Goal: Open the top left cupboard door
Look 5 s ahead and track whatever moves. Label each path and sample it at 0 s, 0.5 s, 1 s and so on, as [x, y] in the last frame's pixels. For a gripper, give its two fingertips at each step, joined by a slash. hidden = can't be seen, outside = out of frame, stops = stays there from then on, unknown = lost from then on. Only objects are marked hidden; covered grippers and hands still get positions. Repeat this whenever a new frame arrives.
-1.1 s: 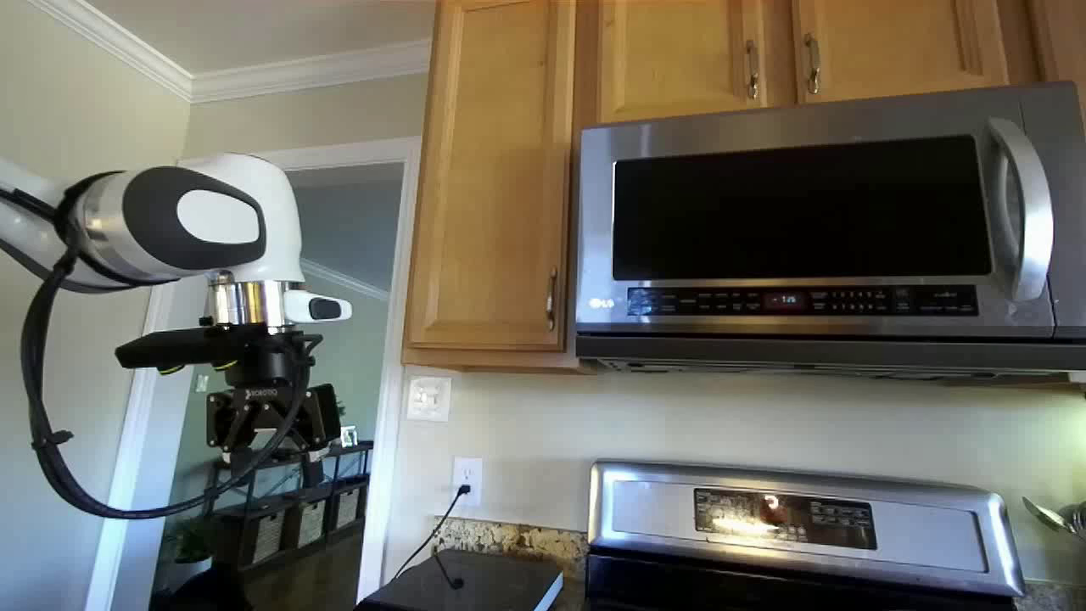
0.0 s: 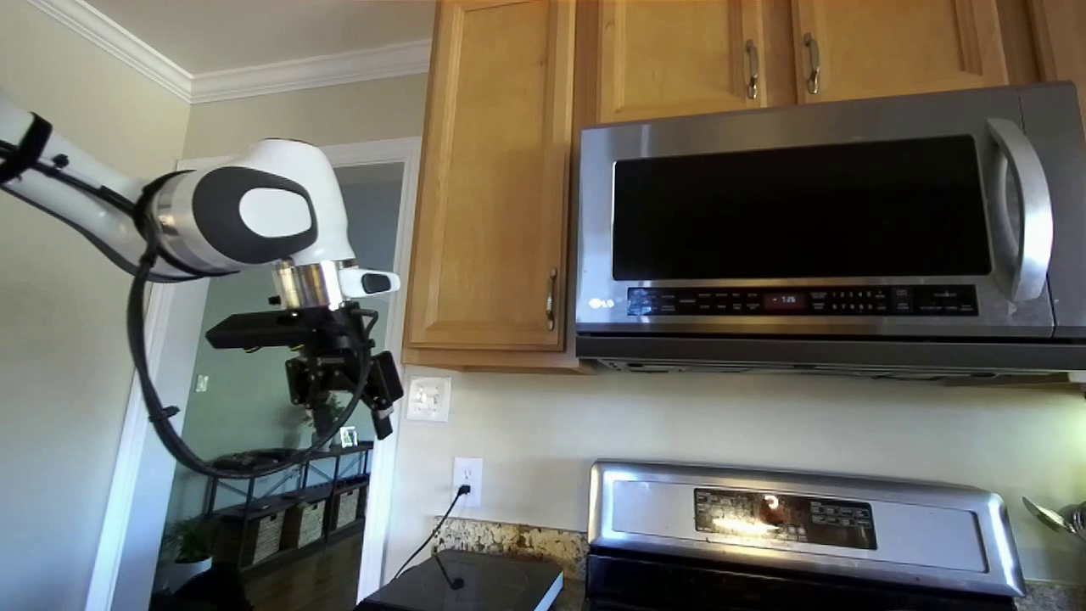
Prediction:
gripper: [383, 437]/[328, 436] [456, 399]/[409, 399] [460, 399]/[413, 398] [484, 384]/[438, 383] [530, 330]/[487, 333] [554, 299]/[513, 306] [571, 300]/[531, 307] [565, 317]/[539, 321] [564, 316]/[554, 318] [562, 316]/[554, 318] [556, 312]/[548, 314]

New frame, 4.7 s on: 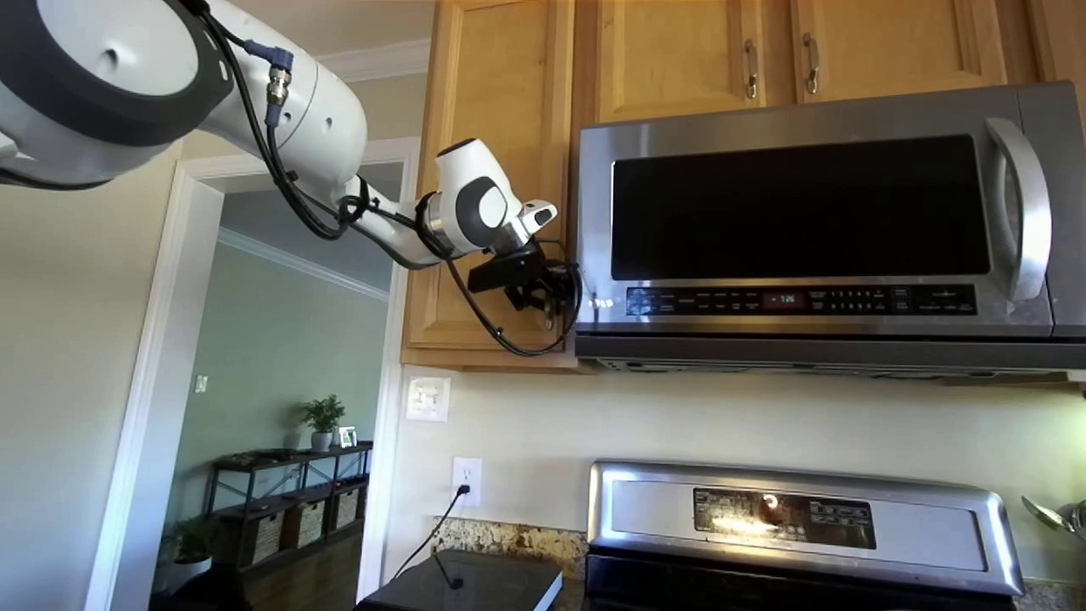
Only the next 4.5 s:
tall wooden cupboard door: [494, 170] [491, 170] [476, 167] [459, 163] [453, 161] [444, 161] [440, 161] [430, 161] [420, 161] [412, 161]
gripper: [561, 315]/[553, 317] [549, 310]/[541, 311] [510, 303]/[501, 305] [467, 296]/[447, 303] [458, 276]/[414, 291] [445, 212]/[393, 233] [493, 234]/[440, 252] [547, 268]/[496, 280] [528, 275]/[480, 279] [471, 298]/[422, 298]

